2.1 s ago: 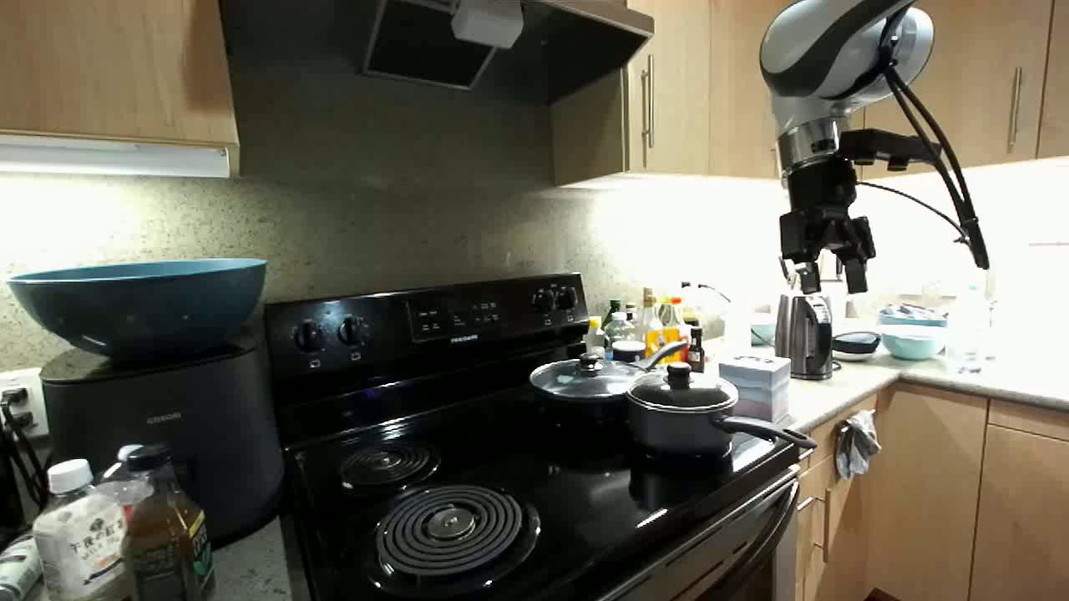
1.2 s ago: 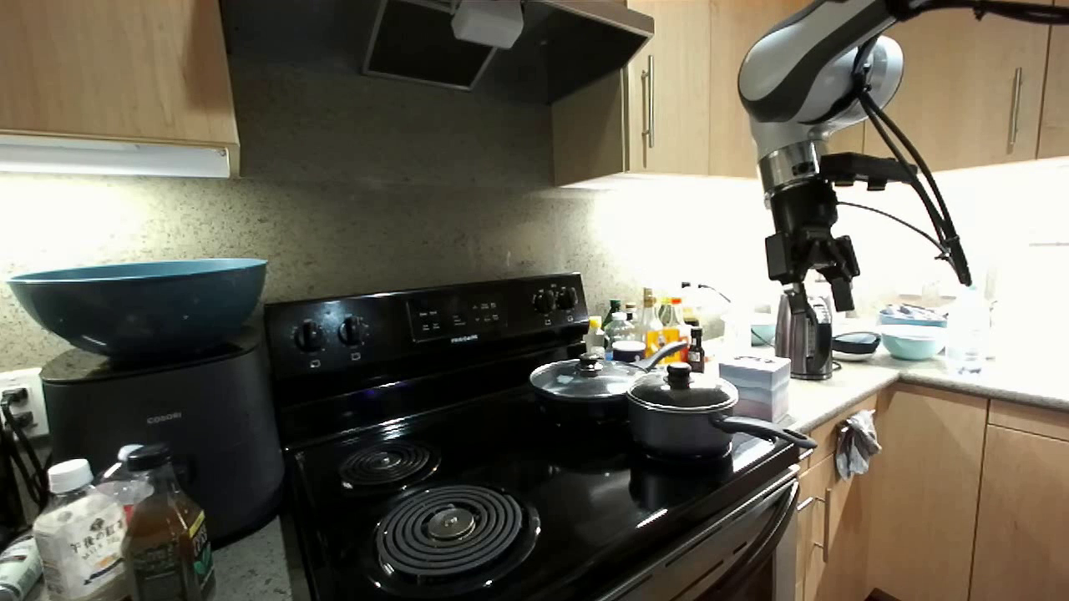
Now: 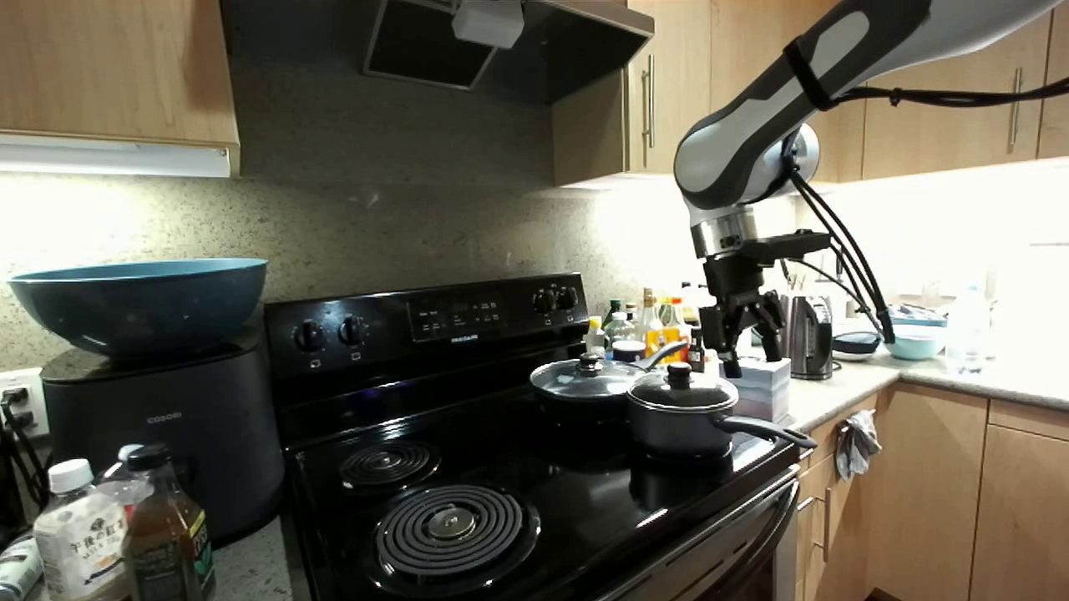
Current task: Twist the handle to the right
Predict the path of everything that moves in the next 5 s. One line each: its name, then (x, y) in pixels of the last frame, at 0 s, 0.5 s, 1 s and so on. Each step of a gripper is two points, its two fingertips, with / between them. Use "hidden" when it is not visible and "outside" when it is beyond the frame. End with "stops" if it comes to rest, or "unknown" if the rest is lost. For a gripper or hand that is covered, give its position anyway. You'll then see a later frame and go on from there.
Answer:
gripper: (775, 361)/(737, 377) (767, 371)/(731, 388) (771, 408)/(739, 427) (784, 430)/(756, 450) (787, 439)/(758, 455) (789, 430)/(756, 440) (796, 416)/(758, 422) (764, 395)/(730, 403) (757, 408)/(730, 423) (767, 433)/(741, 451) (779, 437)/(751, 454)

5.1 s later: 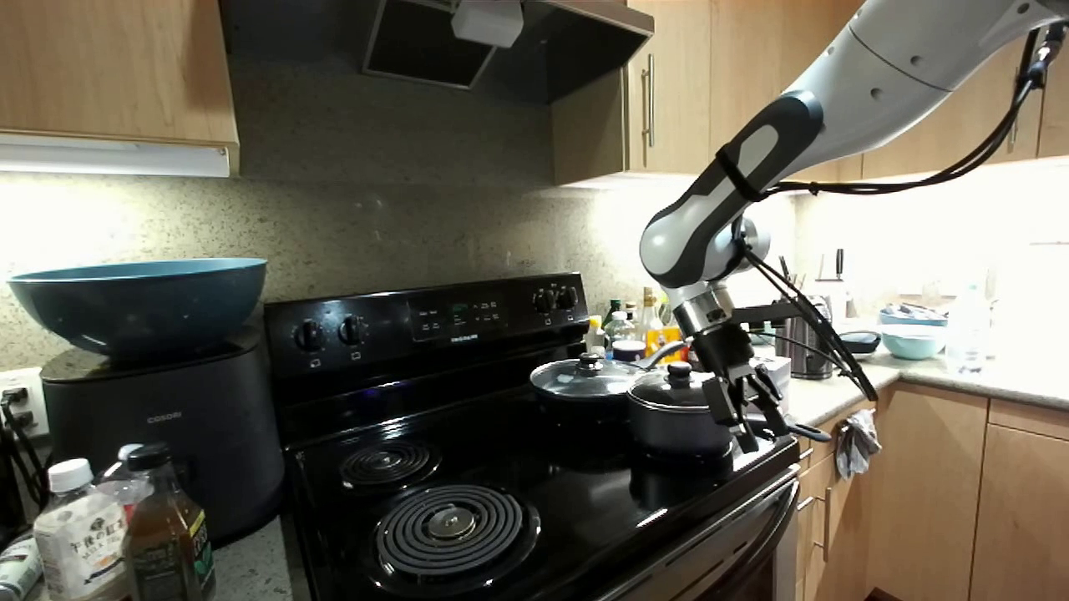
gripper: (783, 436)/(755, 452) (820, 417)/(786, 430) (813, 383)/(777, 396) (809, 383)/(772, 396) (780, 396)/(738, 411) (768, 418)/(723, 430) (776, 435)/(724, 440) (803, 440)/(743, 440) (804, 431)/(743, 427) (807, 413)/(749, 409) (810, 400)/(753, 397)

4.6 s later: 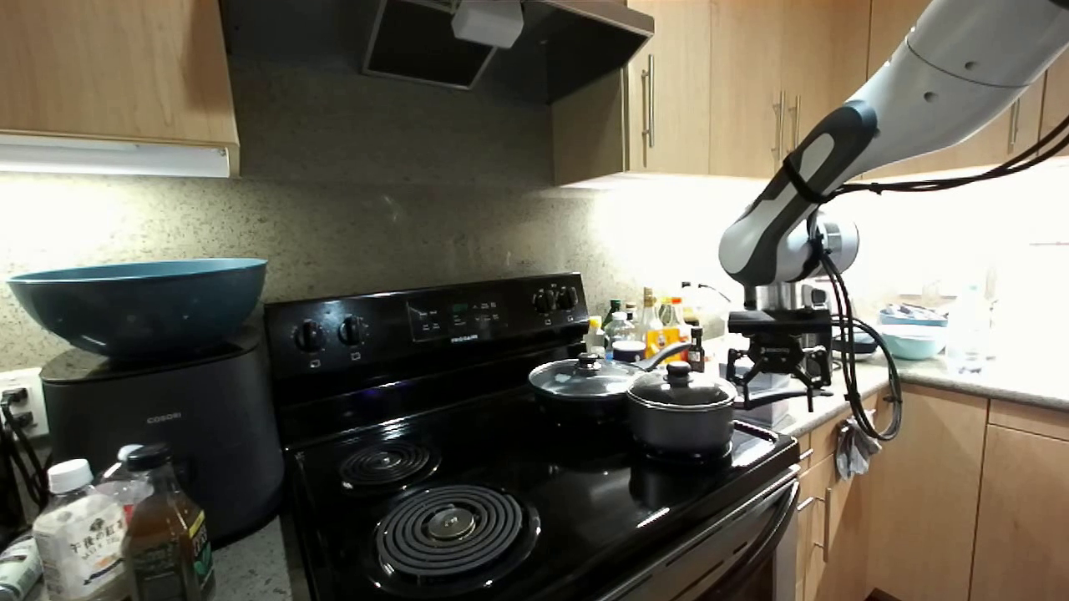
gripper: (808, 410)/(750, 407) (810, 396)/(754, 394) (799, 382)/(744, 382) (823, 398)/(759, 403) (843, 431)/(773, 429) (875, 430)/(806, 423) (854, 416)/(790, 408) (839, 418)/(779, 409) (837, 420)/(781, 410) (827, 407)/(776, 396) (810, 391)/(762, 380)

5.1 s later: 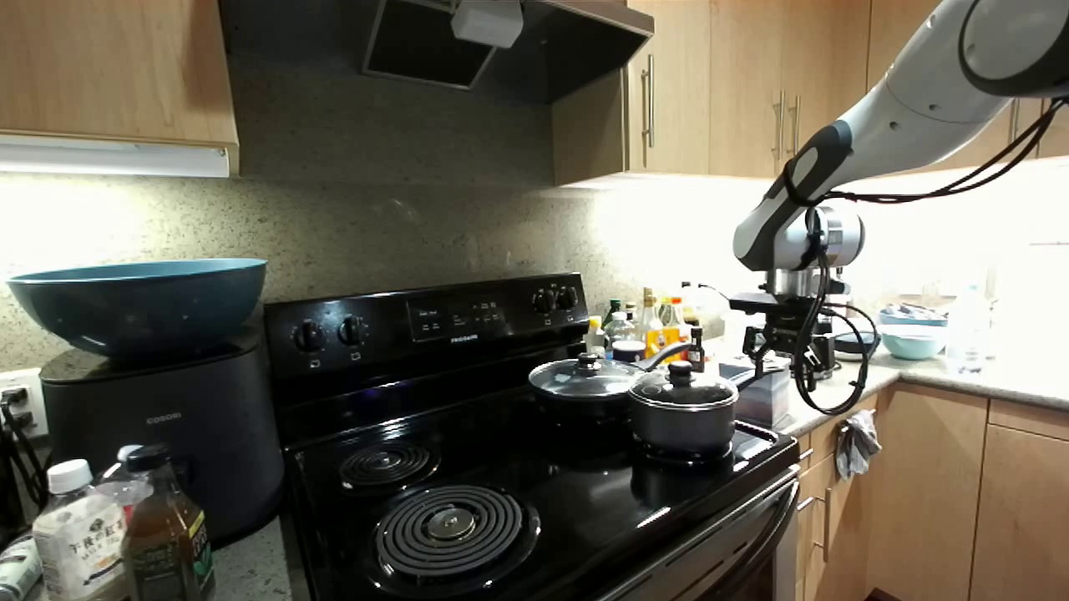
gripper: (809, 390)/(761, 379) (818, 397)/(765, 392) (832, 410)/(779, 403) (830, 403)/(782, 395) (836, 397)/(789, 389) (822, 387)/(774, 381) (808, 378)/(760, 374) (801, 373)/(754, 369) (798, 366)/(751, 363) (794, 344)/(742, 341) (798, 340)/(743, 338)

